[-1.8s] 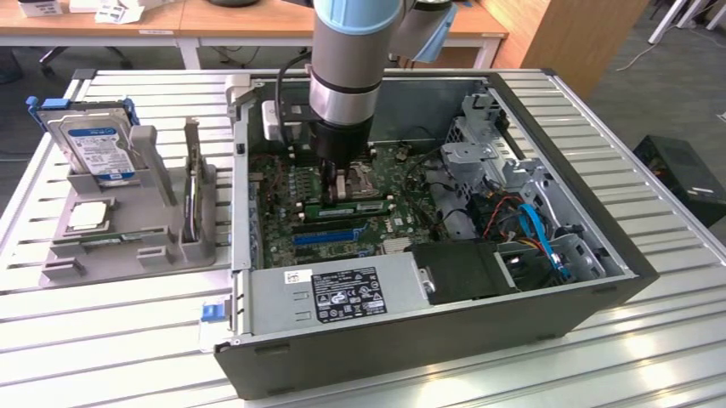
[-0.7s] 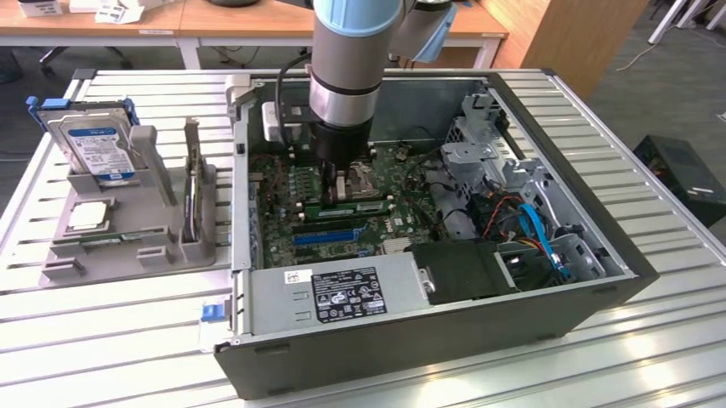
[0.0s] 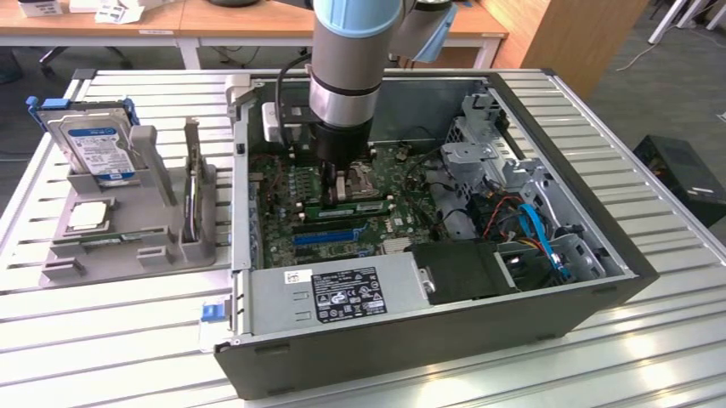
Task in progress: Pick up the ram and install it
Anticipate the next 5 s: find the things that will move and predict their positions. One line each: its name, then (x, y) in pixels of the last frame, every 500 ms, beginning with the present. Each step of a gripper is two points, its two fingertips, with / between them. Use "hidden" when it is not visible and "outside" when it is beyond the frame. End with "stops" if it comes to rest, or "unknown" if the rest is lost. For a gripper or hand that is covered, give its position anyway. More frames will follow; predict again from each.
black robot gripper: (330, 205)/(330, 202) (330, 206)/(330, 202) (330, 206)/(330, 203) (330, 206)/(330, 203) (330, 205)/(330, 202) (330, 203)/(330, 199) (330, 200)/(330, 197) (330, 197)/(330, 193) (331, 192)/(331, 188) (331, 186)/(331, 182) (331, 180)/(331, 177)

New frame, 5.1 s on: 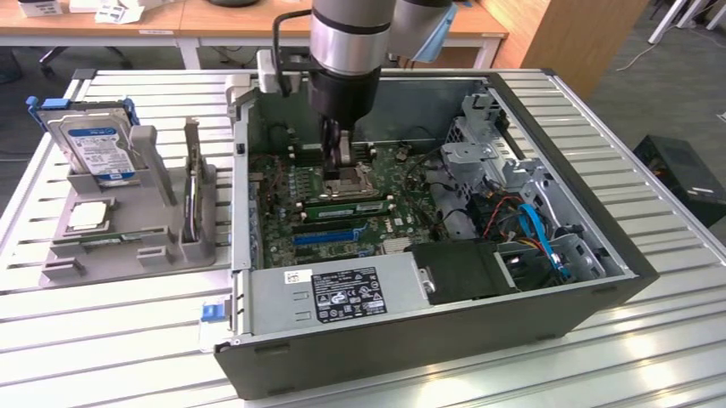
black robot gripper: (331, 179)/(331, 176) (332, 174)/(332, 171) (332, 169)/(332, 166) (333, 165)/(333, 161) (333, 160)/(333, 157) (333, 156)/(333, 152) (334, 153)/(334, 149) (336, 152)/(336, 148) (337, 151)/(337, 147) (343, 151)/(343, 147) (351, 151)/(351, 147)

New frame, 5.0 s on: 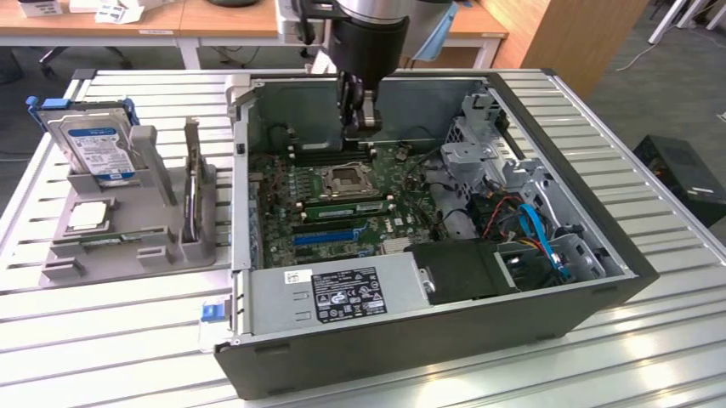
black robot gripper: (351, 151)/(351, 147) (358, 150)/(358, 147) (363, 150)/(363, 146) stops

